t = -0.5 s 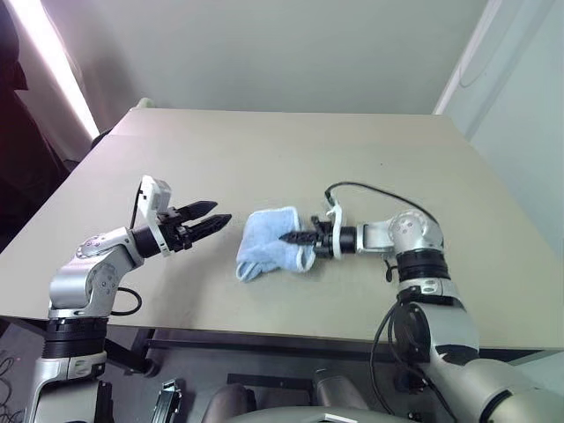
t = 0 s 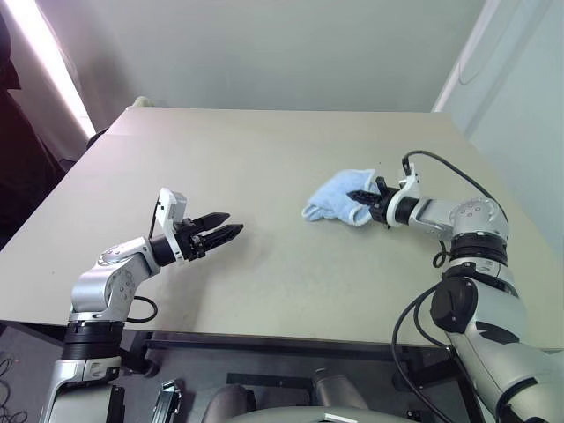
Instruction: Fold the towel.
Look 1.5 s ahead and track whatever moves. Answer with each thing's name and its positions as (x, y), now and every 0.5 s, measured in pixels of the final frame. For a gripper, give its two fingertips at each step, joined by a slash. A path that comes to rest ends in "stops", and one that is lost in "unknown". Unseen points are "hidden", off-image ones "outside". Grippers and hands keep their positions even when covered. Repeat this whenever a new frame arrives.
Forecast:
light blue towel: (342, 197) (345, 206) stops
left gripper: (230, 215)/(243, 226) (231, 218)/(245, 232) (231, 223)/(244, 239) (231, 229)/(244, 246)
right gripper: (346, 194)/(350, 198) (342, 200)/(352, 199) (330, 192)/(348, 186) (316, 198)/(339, 188)

